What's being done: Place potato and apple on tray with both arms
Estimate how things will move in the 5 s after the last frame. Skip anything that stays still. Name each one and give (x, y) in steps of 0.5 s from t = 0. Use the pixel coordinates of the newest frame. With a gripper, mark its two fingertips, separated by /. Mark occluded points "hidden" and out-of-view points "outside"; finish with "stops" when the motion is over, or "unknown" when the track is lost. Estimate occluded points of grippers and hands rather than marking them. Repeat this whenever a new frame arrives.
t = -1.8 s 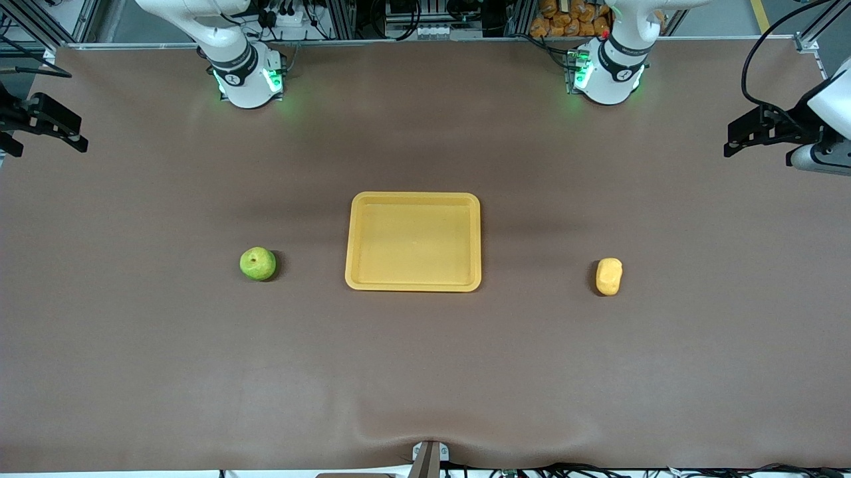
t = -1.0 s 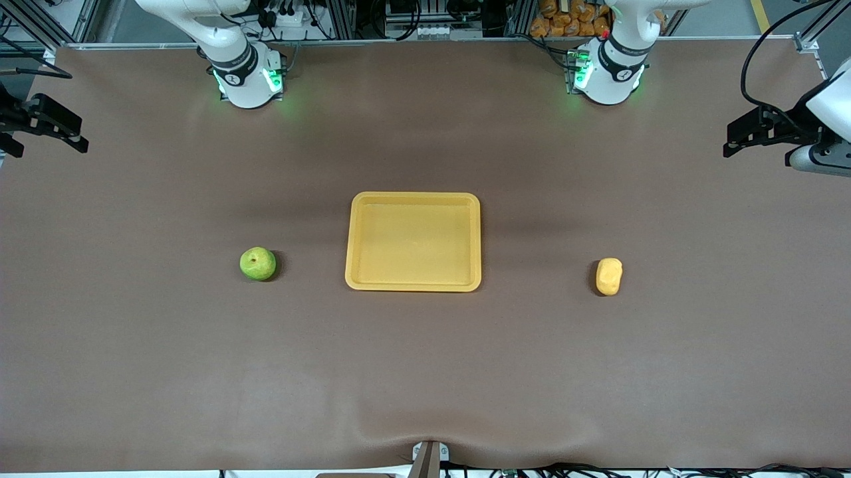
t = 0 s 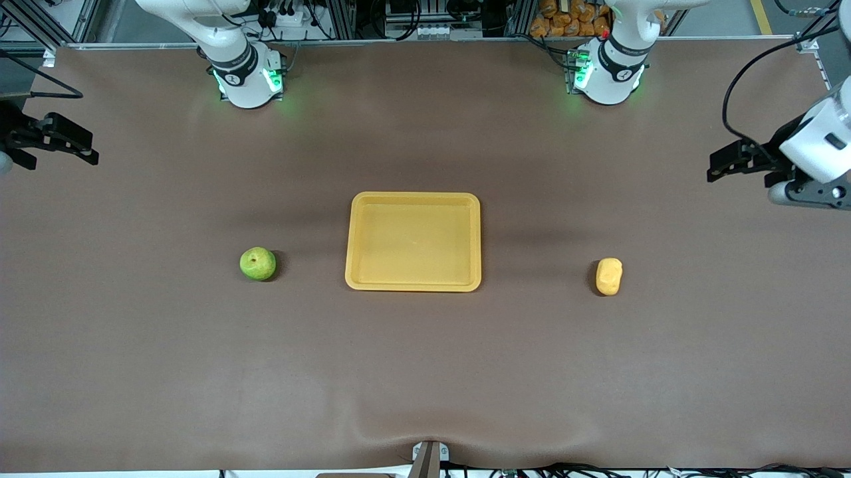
yellow potato: (609, 276) (609, 276) (609, 276) (609, 276) (609, 276) (609, 276) (609, 276) (599, 271) (572, 258) (544, 244) (503, 244)
robot's left gripper: (714, 182)/(768, 185) (689, 212)/(739, 216) (659, 239)/(703, 241) (627, 260)/(668, 262) (606, 277)/(643, 278) (597, 280)/(633, 281) (593, 281)/(623, 282) (602, 286)/(624, 287) (594, 268)/(618, 267) (540, 249)/(566, 245) (465, 244)/(488, 241)
robot's right gripper: (38, 165)/(96, 160) (51, 174)/(106, 169) (65, 183)/(118, 177) (93, 197)/(142, 193) (122, 207)/(169, 205) (155, 222)/(200, 222) (177, 234)/(220, 234) (200, 250)/(240, 250) (210, 259)/(248, 259) (221, 265)/(258, 266) (231, 264)/(266, 265)

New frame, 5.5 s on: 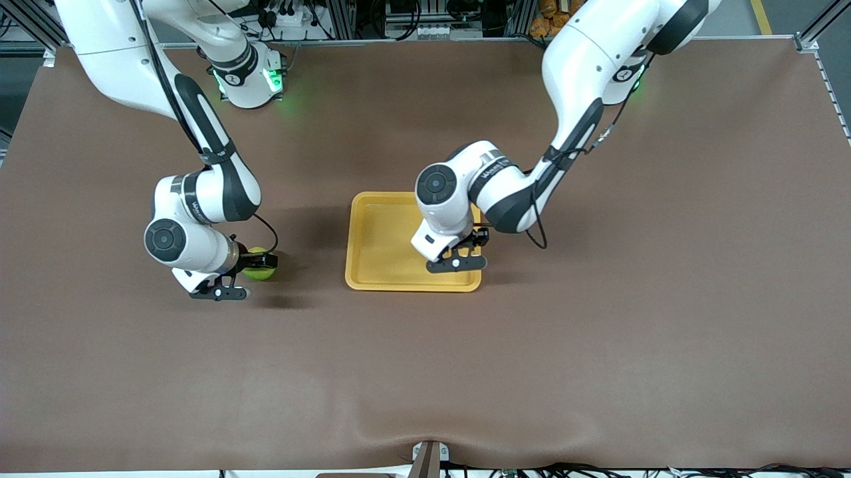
green apple: (258, 263) (258, 263) (268, 261) (284, 259) (301, 256) (333, 249) (364, 243) (371, 243) stops
robot's left gripper: (452, 251)/(474, 249) (452, 249)/(472, 247) (443, 250)/(477, 247) (458, 265)/(495, 259) (549, 300)/(591, 286) (640, 293)/(686, 281) (671, 253)/(719, 246) (677, 217)/(728, 213) (728, 170)/(785, 175) (734, 155)/(792, 160) (729, 154)/(786, 160)
robot's right gripper: (236, 263)/(270, 264) (240, 264)/(270, 264) (240, 263)/(270, 263) (236, 260)/(267, 261) (276, 256)/(309, 260) (312, 245)/(345, 252) (350, 240)/(381, 247) (357, 237)/(387, 244) stops

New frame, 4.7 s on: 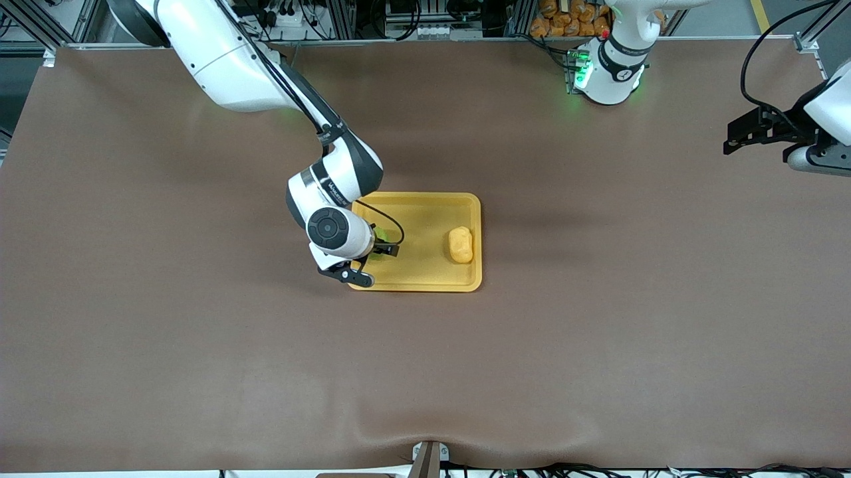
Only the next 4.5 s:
robot's right gripper: (355, 239)/(388, 249) (351, 236)/(387, 245) (322, 244)/(361, 258) (265, 253)/(306, 268) (184, 243)/(229, 258) (116, 220)/(166, 230) (68, 180)/(122, 187) (53, 150)/(107, 155) (53, 140)/(107, 142) (25, 144)/(82, 145)

